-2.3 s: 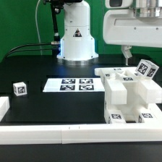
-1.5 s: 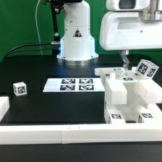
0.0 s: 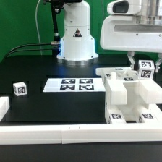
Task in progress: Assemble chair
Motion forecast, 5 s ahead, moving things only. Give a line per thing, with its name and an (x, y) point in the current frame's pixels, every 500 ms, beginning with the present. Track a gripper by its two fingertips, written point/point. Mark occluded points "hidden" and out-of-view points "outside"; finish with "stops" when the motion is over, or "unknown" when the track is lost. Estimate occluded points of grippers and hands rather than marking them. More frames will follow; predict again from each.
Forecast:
gripper: (139, 70)/(152, 72) (143, 71)/(154, 73) (147, 71)/(154, 73) (147, 71)/(155, 75) (138, 69)/outside (128, 71)/(157, 74) (137, 71)/(148, 73) (140, 71)/(147, 74) (140, 70)/(149, 76) (136, 70)/(161, 75) (131, 73)/(161, 73)

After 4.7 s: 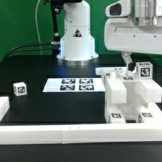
gripper: (134, 71)/outside (134, 73)/(158, 73) (141, 73)/(153, 74) (142, 72)/(150, 75) (144, 72)/(148, 76) (140, 69)/outside (133, 72)/outside (141, 74)/(153, 75) (143, 73)/(152, 76) (146, 73)/(149, 76) (147, 73)/(149, 77)

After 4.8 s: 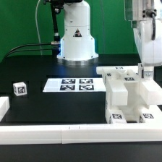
gripper: (147, 73)/(148, 76) (144, 70)/(156, 78) (138, 70)/outside (137, 73)/(161, 75) (143, 74)/(155, 76) (142, 74)/(149, 76) (143, 73)/(147, 77) (144, 73)/(147, 78) (138, 70)/(146, 78) (129, 61)/(138, 67) (122, 62)/(134, 67)

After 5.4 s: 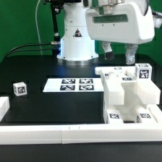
gripper: (112, 60)/(129, 63) (89, 58)/(106, 59) (79, 60)/(98, 61) (50, 73)/(75, 72) (39, 76)/(65, 73) (24, 78)/(49, 74) (14, 81)/(39, 77) (7, 86)/(31, 82) (7, 88)/(31, 86) (8, 89)/(31, 87) (10, 89)/(31, 88)

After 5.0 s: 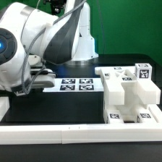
white tagged cube nut: (20, 89) (21, 89) (28, 85) (36, 83) (40, 83) (44, 88) (52, 92) stops
gripper: (10, 89)/(31, 88) (16, 89)/(25, 88) (29, 83)/(39, 82) (32, 85)/(42, 85) (36, 86)/(46, 87) (38, 90)/(48, 91) (48, 93)/(60, 95) (43, 93)/(65, 95) (41, 89)/(63, 90) (43, 88)/(66, 88) (33, 87)/(56, 87)

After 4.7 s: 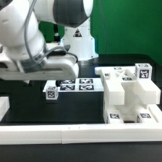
white tagged cube nut: (52, 93) (52, 93) (52, 93) (52, 93) (52, 92) (55, 82) (60, 71) (67, 63) (80, 57) (95, 59) (110, 61)
gripper: (35, 86)/(57, 85) (34, 88)/(57, 88) (39, 90)/(62, 90) (40, 90)/(62, 90) (44, 90)/(57, 90) (51, 78)/(61, 78) (54, 70)/(65, 69) (70, 54)/(82, 53) (80, 53)/(93, 52) (100, 48)/(113, 47) (107, 61)/(119, 60)

